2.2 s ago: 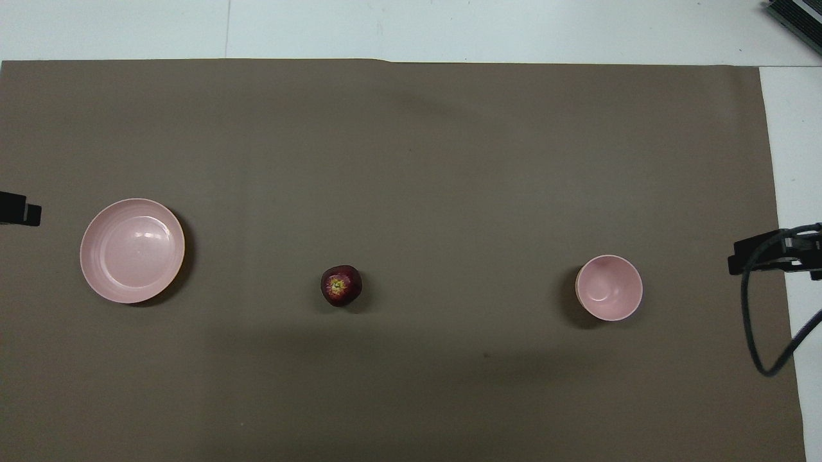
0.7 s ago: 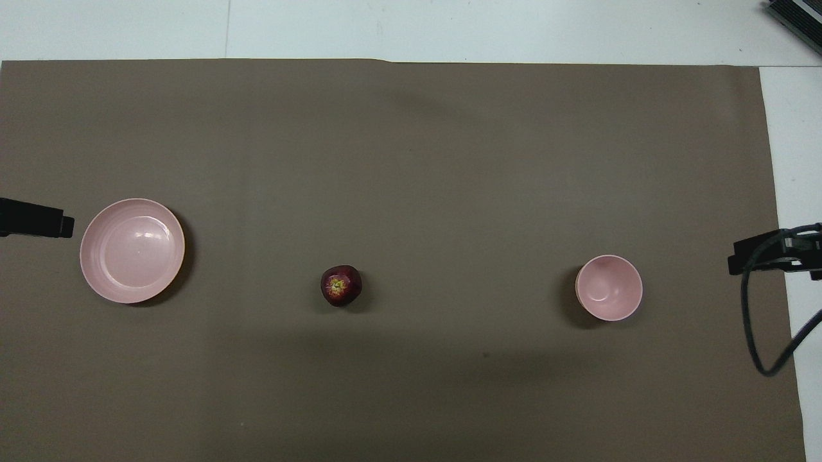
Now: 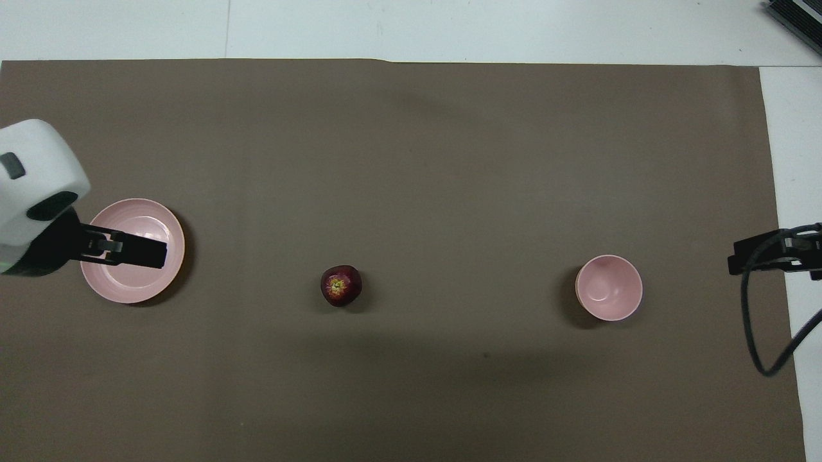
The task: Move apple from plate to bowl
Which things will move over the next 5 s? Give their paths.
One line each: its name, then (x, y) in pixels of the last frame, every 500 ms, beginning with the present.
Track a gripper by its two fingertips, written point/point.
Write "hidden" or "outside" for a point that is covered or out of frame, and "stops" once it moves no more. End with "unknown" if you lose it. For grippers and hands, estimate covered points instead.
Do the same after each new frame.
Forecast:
dark red apple: (340, 285) (340, 285) (340, 285) (340, 285) (341, 285) (341, 285) (349, 276) (366, 257) (382, 238) (411, 236) (442, 235)
robot's left gripper: (158, 256)/(84, 245) (259, 279)/(194, 271) (308, 293)/(251, 288) (350, 290)/(300, 288) (357, 284)/(309, 282) (359, 279)/(312, 277) (353, 277)/(318, 276) (355, 265)/(324, 264) (388, 229)/(357, 234) (429, 217)/(399, 224) (457, 225)/(426, 232)
robot's right gripper: (811, 271)/(735, 266) (811, 271)/(735, 266) (811, 271)/(735, 266) (821, 272)/(746, 265) (785, 272)/(716, 265) (757, 280)/(693, 274) (719, 274)/(660, 268) (668, 276)/(615, 264) (608, 272)/(570, 238) (550, 252)/(524, 205) (503, 237)/(482, 188)

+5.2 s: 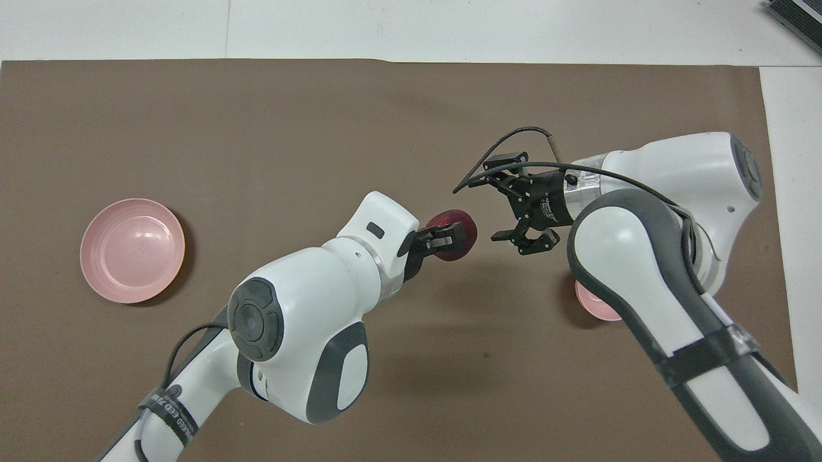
dark red apple: (452, 235) (455, 227) (452, 225) (451, 225) (458, 223) (503, 220) (570, 231) (600, 258) (621, 281) (617, 290) (606, 289)
robot's left gripper: (460, 225)/(428, 232) (464, 219)/(433, 225) (458, 215)/(427, 222) (458, 214)/(426, 221) (455, 205)/(407, 216) (362, 188)/(307, 194) (253, 169)/(191, 168) (135, 179)/(59, 171) (68, 213)/outside stops
robot's right gripper: (494, 234)/(473, 186) (475, 242)/(454, 194) (465, 238)/(449, 202) (464, 237)/(449, 203) (469, 235)/(454, 202) (521, 227)/(501, 199) (592, 232)/(568, 210) (641, 262)/(614, 245) (635, 277)/(608, 261) (638, 280)/(607, 269) (653, 275)/(607, 261)

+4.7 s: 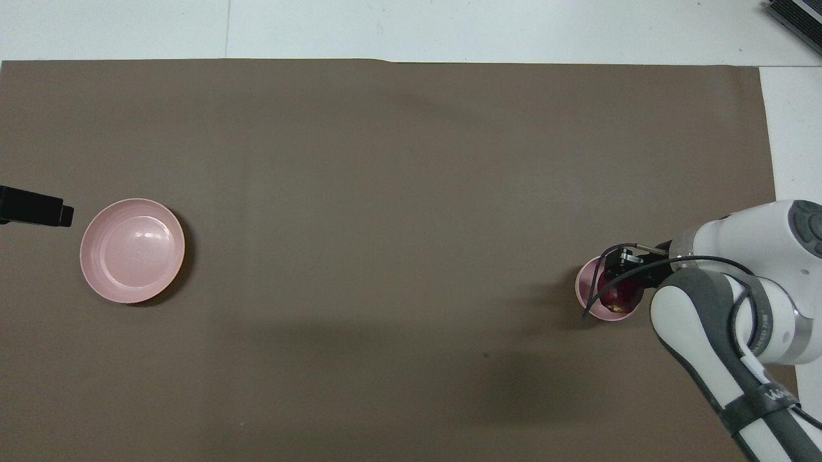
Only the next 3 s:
dark red apple: (619, 293) (601, 288) stops
robot's right gripper: (637, 282)/(607, 272) (667, 264)/(618, 252) (751, 234)/(692, 227) (820, 238)/(747, 231) (810, 236)/(735, 232) (797, 235)/(723, 232) (793, 234)/(719, 233)

